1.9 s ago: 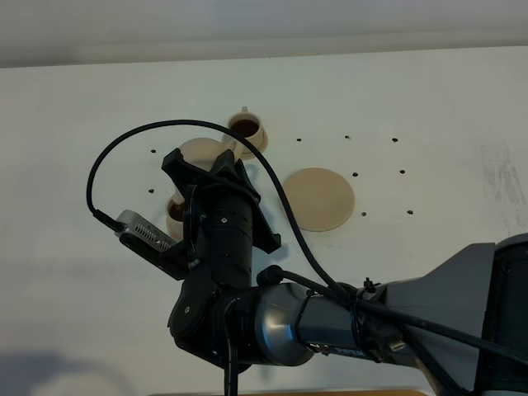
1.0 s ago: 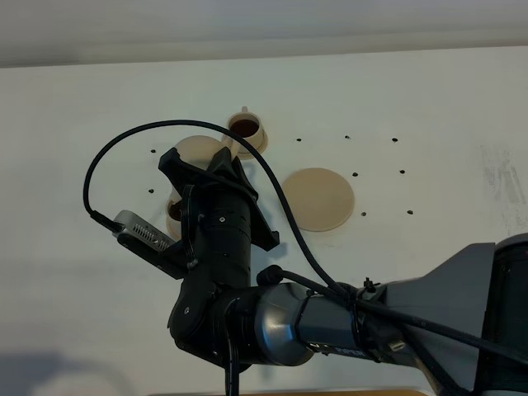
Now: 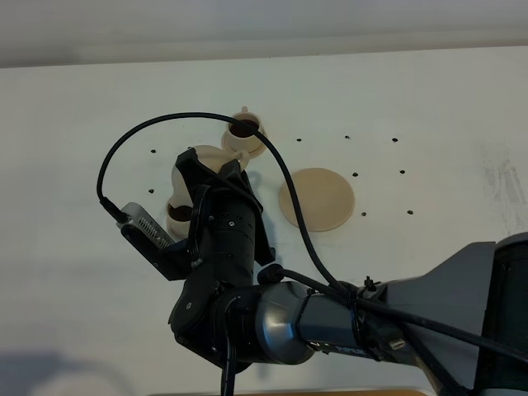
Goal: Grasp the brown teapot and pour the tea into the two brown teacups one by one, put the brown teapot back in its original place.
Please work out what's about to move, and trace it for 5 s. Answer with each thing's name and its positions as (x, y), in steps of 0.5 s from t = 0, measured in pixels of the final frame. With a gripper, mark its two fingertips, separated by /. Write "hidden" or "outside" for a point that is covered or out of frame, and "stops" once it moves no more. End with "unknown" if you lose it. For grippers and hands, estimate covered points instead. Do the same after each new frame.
brown teapot: (205, 176) (203, 177) (208, 173) (218, 184) (216, 229) (223, 230) (241, 220) (269, 171) (315, 169) (316, 181) (316, 192)
black robot gripper: (236, 160)/(245, 171) (237, 162)/(244, 173) (244, 165)/(247, 175) (249, 191)/(252, 196) (240, 252)/(248, 244) (245, 253)/(253, 246) (261, 244)/(270, 237) (290, 196)/(300, 189) (332, 197)/(342, 191) (332, 212)/(342, 206) (332, 221)/(344, 215)

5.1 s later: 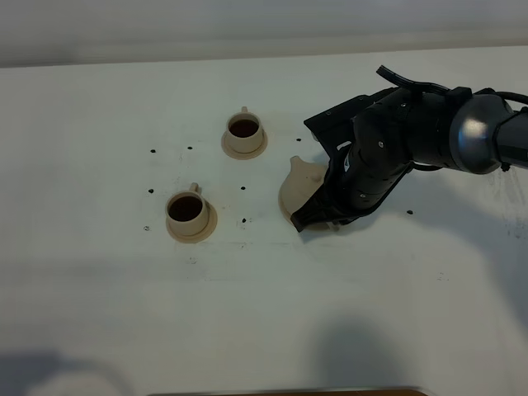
black robot gripper: (332, 223)/(344, 217) (347, 188)/(366, 183) (363, 153)/(388, 150) (437, 103)/(470, 107) outside outside outside outside outside outside outside

